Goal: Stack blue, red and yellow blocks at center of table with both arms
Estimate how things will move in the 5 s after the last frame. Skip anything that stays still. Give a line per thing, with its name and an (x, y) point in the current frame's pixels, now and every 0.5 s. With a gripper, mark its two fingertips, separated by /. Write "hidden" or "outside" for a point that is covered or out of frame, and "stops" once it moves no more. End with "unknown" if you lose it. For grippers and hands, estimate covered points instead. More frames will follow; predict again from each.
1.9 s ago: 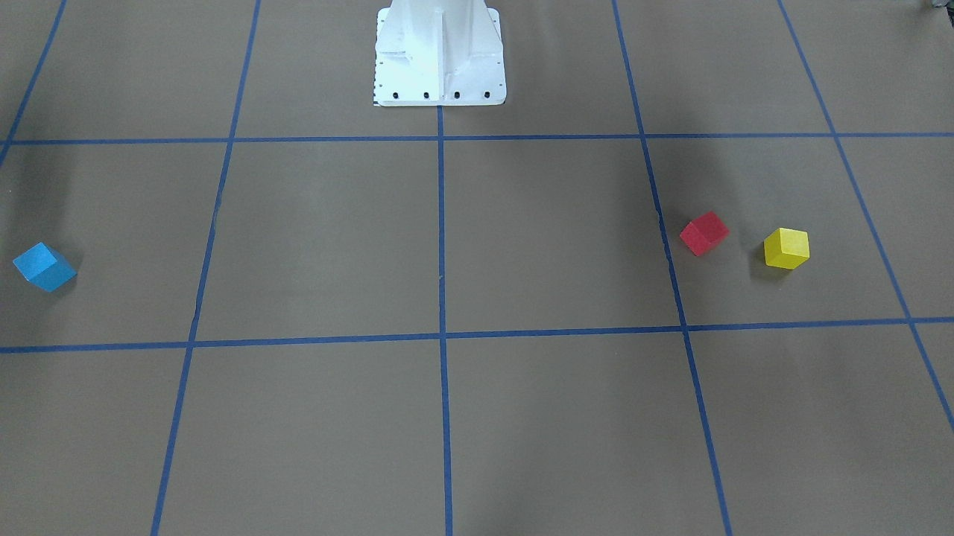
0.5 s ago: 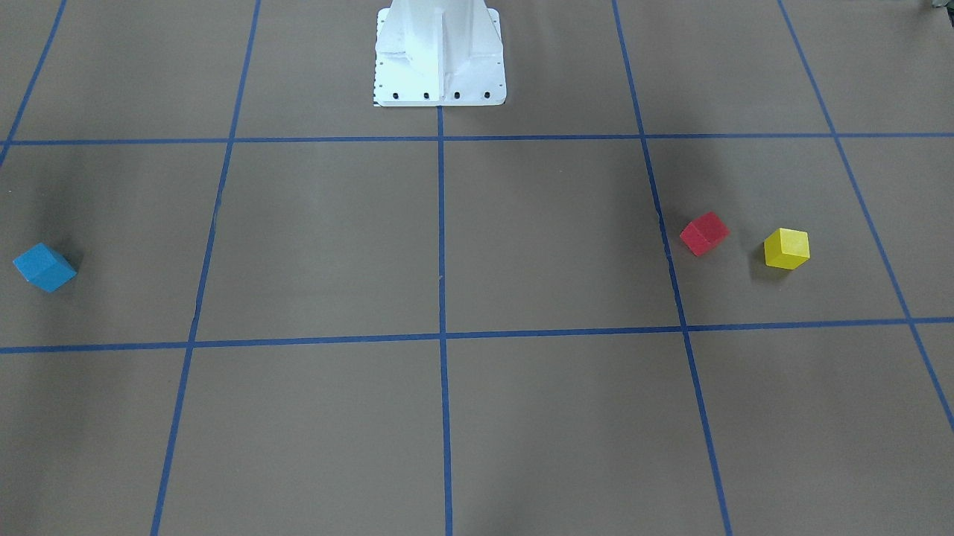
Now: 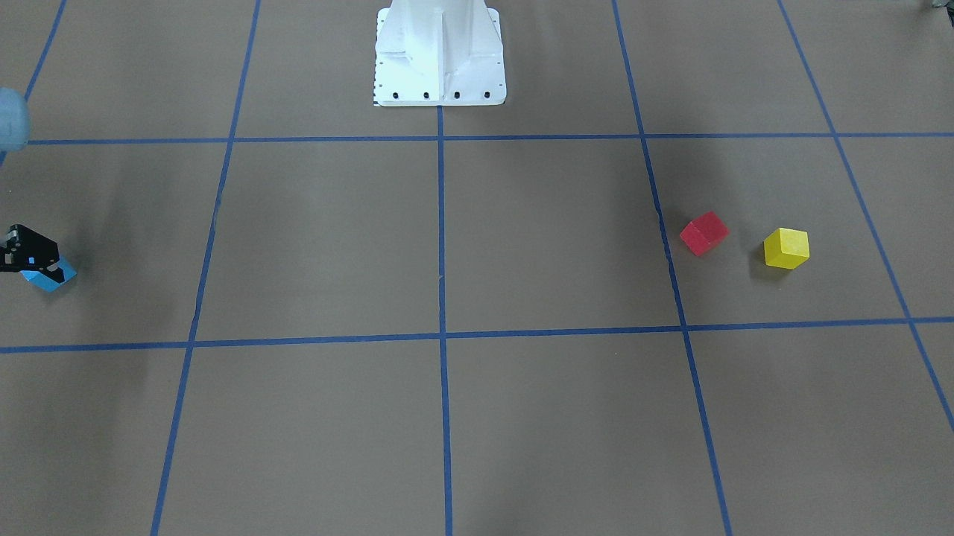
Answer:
blue block: (45, 268) (45, 268) (45, 268) (45, 268) (45, 268) (46, 268) (182, 265) (332, 262) (414, 263) (427, 266) (436, 265)
robot's right gripper: (58, 277)/outside (50, 258)/outside (59, 249)/(3, 279) (69, 247)/(16, 276) (67, 249)/(20, 273) (61, 255)/(31, 272) (128, 252)/(92, 267) (347, 238)/(312, 245) (447, 247)/(417, 249) (448, 251)/(418, 253) (451, 252)/(422, 255)

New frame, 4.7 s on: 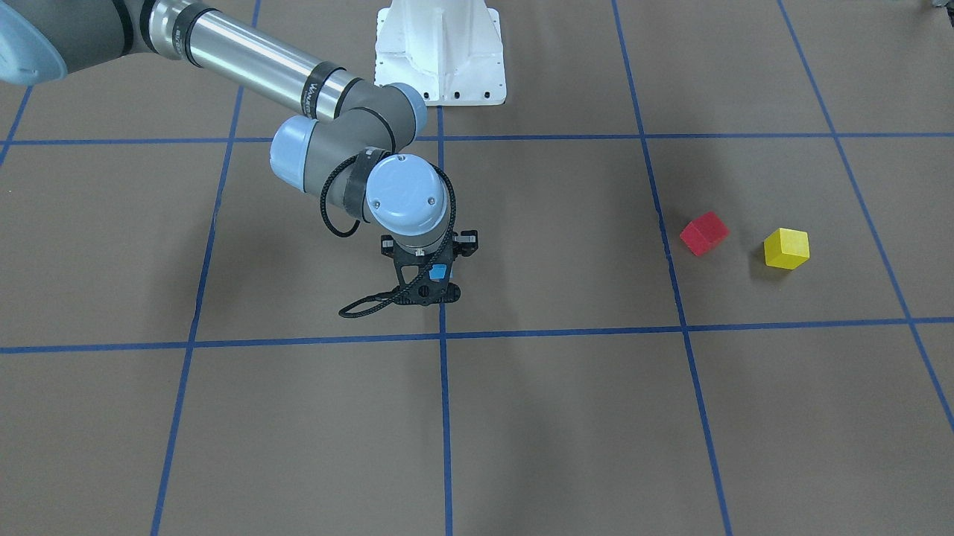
red block: (704, 234) (704, 234) (704, 234) (704, 234) (704, 234) (704, 234) (704, 234) (703, 233) (695, 222) (687, 210) (636, 216)
robot's left gripper: outside outside outside (924, 222)/(863, 224) (779, 220)/(729, 233) (748, 217)/(702, 233) (742, 218)/(697, 233) (732, 221)/(687, 235) (724, 225)/(684, 238) (705, 214)/(679, 221) (640, 190)/(607, 195)
robot's right gripper: (449, 254)/(420, 255) (454, 251)/(424, 253) (469, 250)/(416, 255) (354, 306)/(292, 307) (160, 356)/(88, 368) (115, 360)/(42, 374) (112, 357)/(38, 370) (109, 355)/(36, 368) (107, 353)/(34, 365) (97, 351)/(24, 364) (14, 326)/outside

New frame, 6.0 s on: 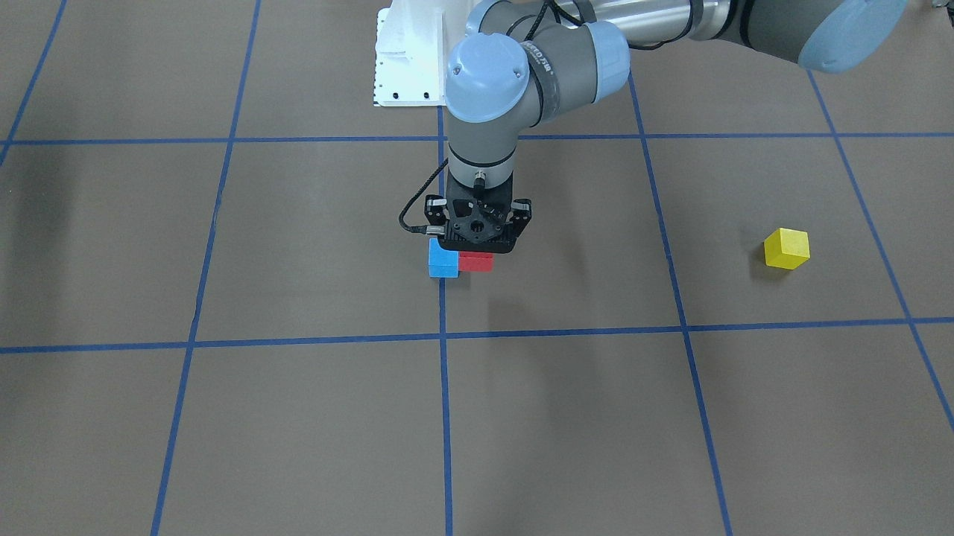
red block: (475, 250) (462, 248) (450, 246) (448, 246) (445, 246) stops
robot's left gripper: (492, 250)/(459, 248) (477, 246)/(445, 242) (466, 247)/(435, 244) (463, 248)/(432, 244) (461, 246)/(430, 244) (458, 247)/(427, 245) (466, 248)/(415, 244) (497, 226)/(438, 222) (704, 194)/(643, 185) (823, 211)/(767, 200) (833, 243)/(781, 231)

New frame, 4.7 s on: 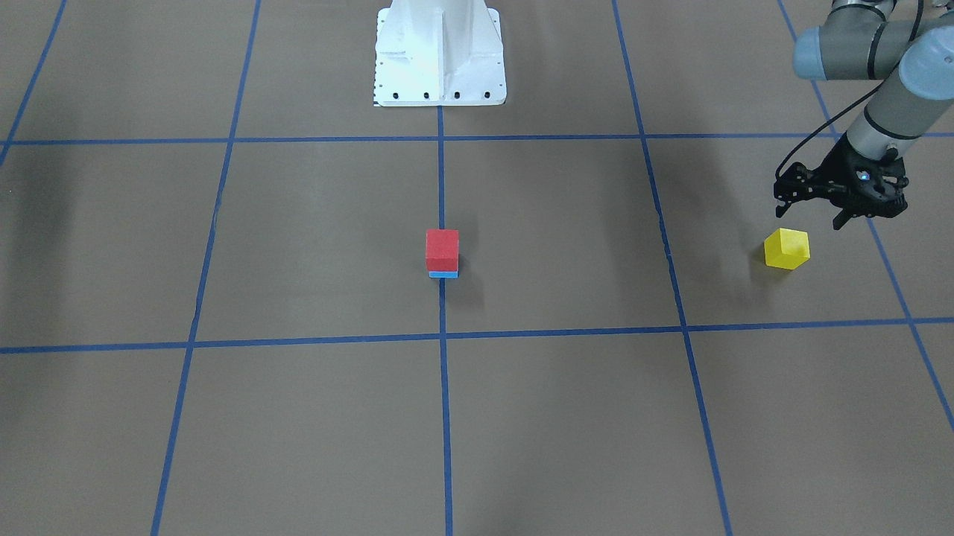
yellow block: (787, 249) (787, 249) (787, 249) (789, 249) (792, 250) (759, 243) (711, 233) (651, 227) (567, 230) (482, 233) (448, 233)
robot's left gripper: (832, 227)/(779, 216) (831, 245)/(780, 233) (827, 250)/(776, 240) (827, 257)/(777, 249) (826, 258)/(776, 250) (804, 256)/(775, 251) (767, 240)/(738, 234) (638, 228)/(604, 228) (496, 239)/(460, 242) (466, 244)/(432, 247) (464, 245)/(430, 246)

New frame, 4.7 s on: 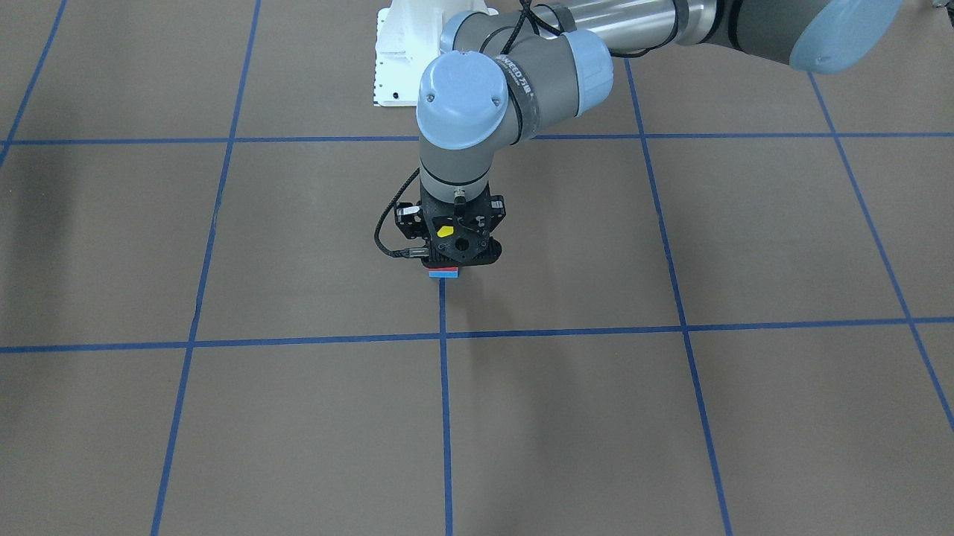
robot's left gripper: (464, 243)/(430, 246) (463, 247)/(429, 247) (460, 245)/(426, 244) (457, 245)/(423, 244) (460, 245)/(423, 244) (470, 239)/(412, 237) (548, 196)/(485, 190) (800, 187)/(734, 186) outside outside outside

